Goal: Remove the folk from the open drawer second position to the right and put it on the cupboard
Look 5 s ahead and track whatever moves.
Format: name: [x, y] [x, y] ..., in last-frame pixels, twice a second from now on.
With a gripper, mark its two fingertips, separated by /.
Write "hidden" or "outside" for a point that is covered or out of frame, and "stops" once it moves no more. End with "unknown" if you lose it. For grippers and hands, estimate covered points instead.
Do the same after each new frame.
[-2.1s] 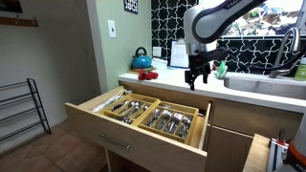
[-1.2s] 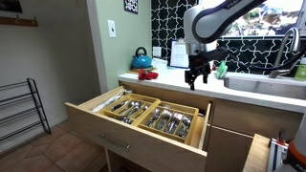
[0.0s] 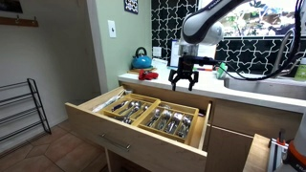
gripper: [189, 90]/[174, 91] [186, 89]/[171, 88] [176, 97]/[160, 94] [175, 108]/[160, 104] [173, 114]/[163, 111] [173, 116]/[167, 115] [178, 120]/[172, 119] [176, 121]/[171, 120] stops

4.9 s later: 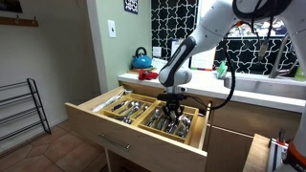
silver fork: [173, 124] [173, 124] [173, 124] [173, 124] [173, 124] [173, 124] [173, 124] [173, 124] [173, 124] [173, 124] [173, 116]
gripper: [177, 122]/[171, 122] [176, 122]/[173, 122] [174, 122]/[174, 122] [174, 118]/[174, 118] [176, 119]/[172, 119] [177, 122]/[173, 121] [177, 122]/[172, 122] [175, 122]/[172, 122] [175, 123]/[171, 123] [174, 123]/[171, 123] [175, 116]/[172, 116]

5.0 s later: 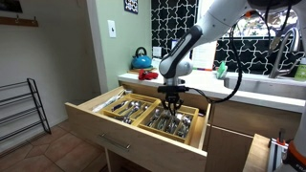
silver fork: [173, 116] [180, 96] [186, 78] [186, 69] [181, 66] [173, 70] [170, 74] [168, 78] [167, 80] stops
gripper: [175, 116]/[172, 116] [180, 97]/[178, 96] [190, 74]/[187, 74] [188, 72]/[186, 72] [183, 67]/[181, 67] [175, 72]/[174, 72] [171, 76]/[170, 76] [169, 79]/[169, 79] [169, 77]/[167, 77] [172, 71]/[167, 70] [181, 61]/[172, 62]

